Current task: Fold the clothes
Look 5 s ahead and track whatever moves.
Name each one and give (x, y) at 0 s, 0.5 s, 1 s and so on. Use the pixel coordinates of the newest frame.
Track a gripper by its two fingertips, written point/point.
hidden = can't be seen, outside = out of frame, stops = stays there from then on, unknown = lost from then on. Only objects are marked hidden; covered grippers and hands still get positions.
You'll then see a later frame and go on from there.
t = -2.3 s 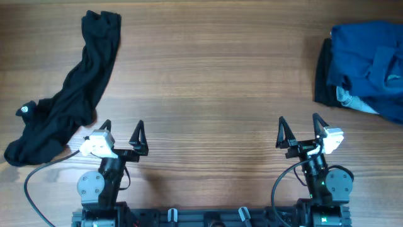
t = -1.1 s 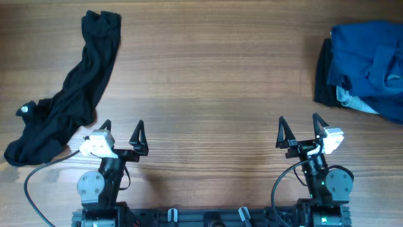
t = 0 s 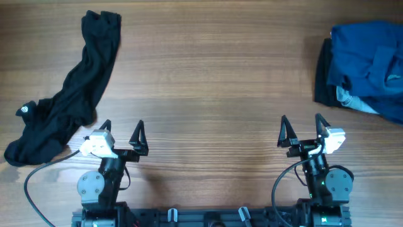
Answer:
robot's left gripper: (110, 120)/(140, 121) (110, 120)/(140, 121) (98, 113)/(131, 114) (103, 106)/(136, 106) (107, 108)/(138, 107) (107, 107)/(138, 107) (105, 104)/(138, 107) (102, 94)/(137, 100) (104, 93)/(138, 99) (105, 92)/(139, 99) (113, 85)/(144, 88)

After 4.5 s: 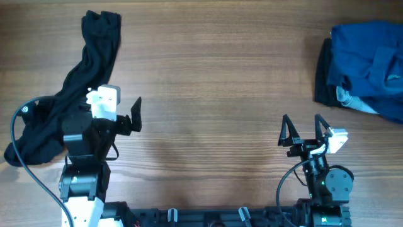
robot's left gripper: (105, 92)/(139, 99) (113, 85)/(144, 88) (95, 80)/(126, 74) (91, 93)/(122, 82) (92, 95)/(124, 84) (87, 111)/(112, 92) (60, 150)/(76, 121) (35, 132)/(48, 102) (23, 117)/(38, 93) (33, 106)/(33, 106) (18, 76)/(18, 75)
robot's right gripper: (286, 116)/(315, 116) (286, 116)/(315, 116) (280, 119)/(303, 111) (267, 78)/(291, 70) (254, 78)/(274, 81) (245, 66)/(272, 62) (214, 66)/(241, 55) (201, 67)/(225, 54) (201, 68)/(225, 56) (201, 69)/(224, 57) (203, 72)/(220, 63)

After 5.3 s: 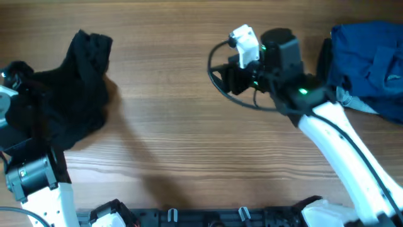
black T-shirt: (70, 94) (78, 91) (95, 82) (104, 87) (105, 90) (107, 92) (121, 104) (122, 107) (138, 101) (155, 96) (171, 91)
robot's left gripper: (16, 71)/(16, 71) (50, 62)/(50, 62) (27, 1)/(27, 1) outside outside (60, 14)/(60, 14) (124, 131)/(124, 131) (106, 110)/(106, 110) (95, 102)/(95, 102) (94, 101)/(94, 101) (91, 98)/(91, 98)
robot's right gripper: (211, 73)/(229, 62) (233, 93)/(252, 78) (201, 98)/(219, 82) (151, 116)/(166, 104) (146, 131)/(162, 122) (148, 114)/(162, 107) (175, 63)/(189, 56) (154, 91)/(171, 83) (154, 96)/(168, 93) (163, 96)/(163, 96) (248, 72)/(248, 72)

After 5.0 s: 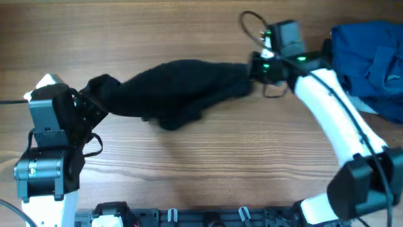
black T-shirt: (171, 91) (189, 103) (189, 100) (183, 89) (181, 82) (193, 122) (193, 125) (193, 125) (204, 111) (199, 109) (189, 111)
robot's left gripper: (91, 98)/(91, 98) (104, 98)/(104, 98) (105, 97)/(105, 97) (110, 89)/(110, 89) (85, 39)/(85, 39) (122, 89)/(122, 88) (123, 83)/(123, 83) (123, 83)/(123, 82) (120, 69)/(120, 69) (89, 25)/(89, 25) (104, 70)/(104, 70)
robot's right gripper: (248, 72)/(248, 72) (238, 95)/(254, 95) (221, 70)/(237, 68) (233, 80)/(233, 80) (262, 52)/(263, 52) (261, 125)/(279, 128) (247, 101)/(260, 103) (238, 106)/(243, 107) (259, 71)/(259, 71) (298, 44)/(298, 44) (299, 94)/(299, 94)

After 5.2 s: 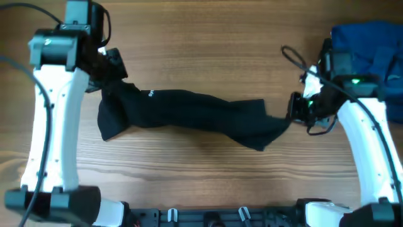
black T-shirt: (184, 112) (187, 116) (188, 117) (188, 117) (183, 113) (180, 111) (178, 113) (176, 114) (176, 113) (176, 113) (176, 108)
robot's left gripper: (113, 79)/(113, 79) (115, 73)/(115, 73) (115, 71)/(115, 71) (115, 71)/(115, 71) (115, 71)/(115, 71) (110, 62)/(110, 62) (109, 60)/(109, 60) (109, 56)/(109, 56) (109, 52)/(109, 52) stops
robot's right gripper: (286, 119)/(289, 120) (278, 112)/(285, 114) (250, 128)/(256, 129) (248, 133)/(249, 134) (255, 109)/(255, 109) (267, 114)/(267, 114) (247, 145)/(259, 145) (240, 152)/(250, 151) (232, 155)/(244, 151) (226, 156)/(237, 150) (233, 150)/(234, 150)

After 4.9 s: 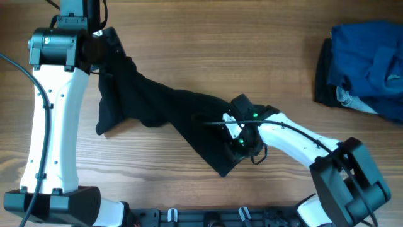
black T-shirt: (175, 113) (180, 77) (165, 80) (170, 82) (188, 85) (195, 86) (192, 80) (179, 87) (172, 112) (186, 107) (195, 104)
robot's left gripper: (109, 52)/(109, 52) (77, 8)/(77, 8) (18, 13)/(19, 13) outside (88, 10)/(88, 10) (124, 14)/(124, 14) outside (42, 29)/(42, 29) (22, 60)/(23, 60) (103, 34)/(103, 34) (126, 14)/(136, 12)
robot's right gripper: (231, 157)/(232, 157) (280, 61)/(281, 61) (339, 39)/(340, 39) (365, 73)/(366, 73) (307, 50)/(307, 50) (280, 49)/(280, 49) (296, 34)/(296, 34) (330, 68)/(330, 68) (334, 81)/(335, 81) (292, 61)/(293, 61) (269, 40)/(275, 40)

